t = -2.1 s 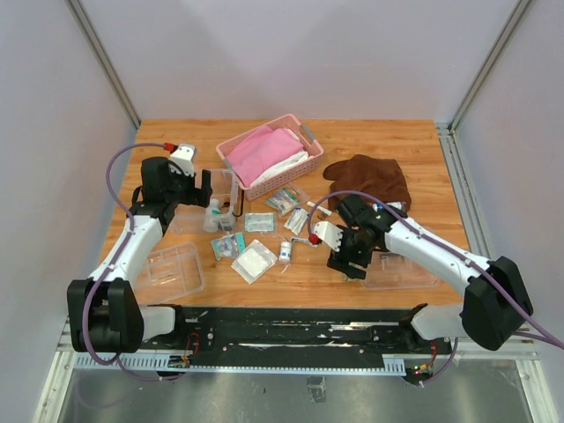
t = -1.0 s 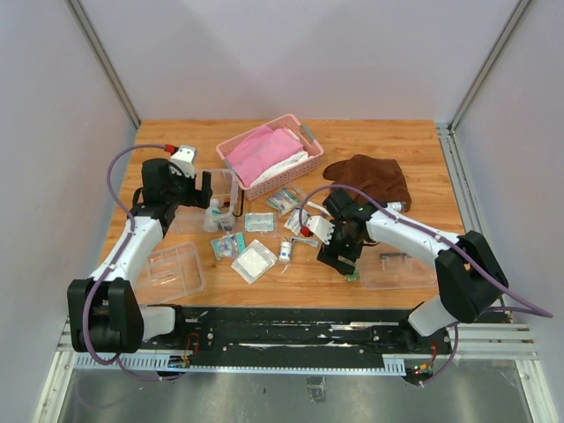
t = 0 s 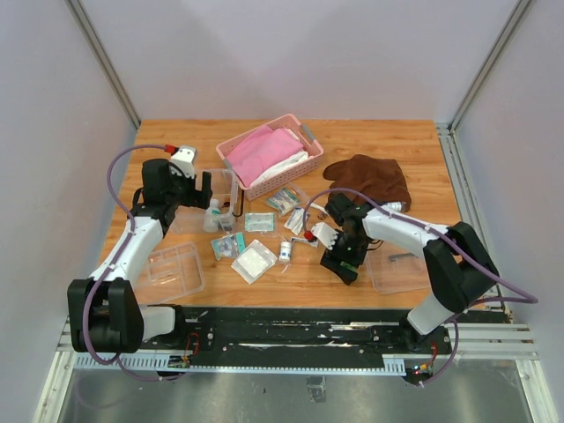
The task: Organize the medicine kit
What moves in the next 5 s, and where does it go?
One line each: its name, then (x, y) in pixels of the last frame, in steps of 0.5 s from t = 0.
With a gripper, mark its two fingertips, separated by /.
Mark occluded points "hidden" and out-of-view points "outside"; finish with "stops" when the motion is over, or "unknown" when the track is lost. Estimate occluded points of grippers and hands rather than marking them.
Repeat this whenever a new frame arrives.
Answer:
small green medicine box: (349, 267) hidden hidden hidden hidden (288, 249) (288, 252) (289, 252) (292, 248) (264, 221) (233, 196)
left gripper: (207, 205)/(207, 174) (208, 208)/(208, 176) (209, 210)/(210, 179) (215, 216)/(216, 184) (245, 237)/(249, 204) (272, 256)/(278, 224) (285, 262)/(290, 242) (288, 258)/(292, 247) (291, 253)/(294, 244) (263, 226)/(264, 217) (232, 200)/(232, 192)
right gripper: (324, 263)/(352, 282) (330, 266)/(353, 280) (335, 268)/(353, 278) (335, 268)/(348, 274) (312, 255)/(321, 265) (292, 245)/(298, 258) (292, 248)/(297, 261) (292, 248)/(297, 261) (300, 251)/(319, 243) (314, 249)/(338, 236) (324, 246)/(349, 236)

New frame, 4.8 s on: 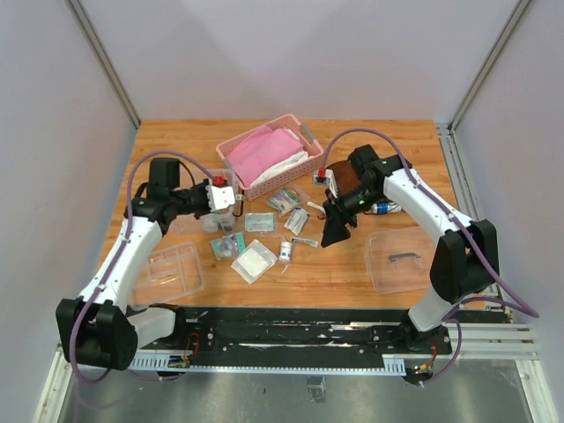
small green medicine box: (237, 197) (226, 193) (217, 191) (219, 193) (220, 194) hidden hidden hidden hidden hidden hidden
white bottle with green label: (211, 216) (211, 216) (211, 216) (204, 216) (198, 217) (197, 218) (196, 219) (195, 220) stops
left gripper: (236, 202)/(236, 193) (224, 198)/(224, 189) (216, 195)/(216, 187) (218, 197)/(218, 188) (219, 198)/(219, 190) (219, 200)/(219, 190) (218, 202)/(219, 190) (217, 203)/(219, 191) (217, 205)/(219, 191) stops

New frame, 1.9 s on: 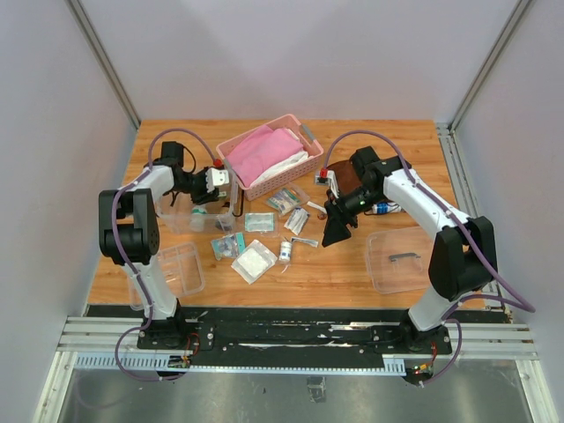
white bottle with green label: (198, 217) (197, 218) (196, 219) (195, 219) (195, 220) (194, 221) (193, 222) (192, 223) stops
left gripper: (219, 198)/(219, 189) (219, 200)/(219, 190) (218, 202)/(219, 190) (218, 203)/(219, 191) (217, 205)/(219, 191) (216, 206)/(219, 192) (216, 208)/(219, 192) (215, 210)/(219, 192) (214, 211)/(219, 193) stops

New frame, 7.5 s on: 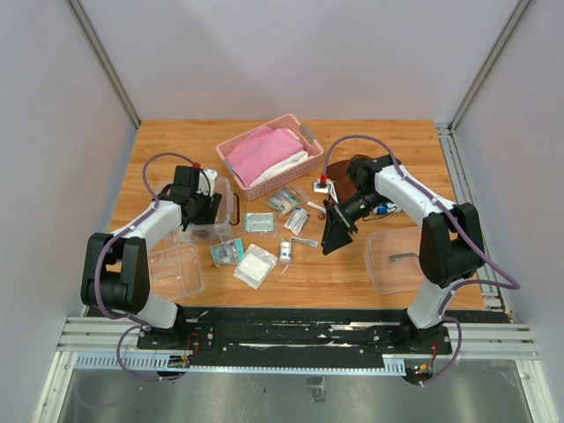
right gripper: (324, 254)/(352, 241) (323, 254)/(350, 241) (321, 254)/(348, 241) (319, 254)/(346, 241) (318, 254)/(344, 242) (316, 254)/(342, 242) (314, 254)/(340, 242) (313, 255)/(338, 243) (311, 255)/(336, 243) stops

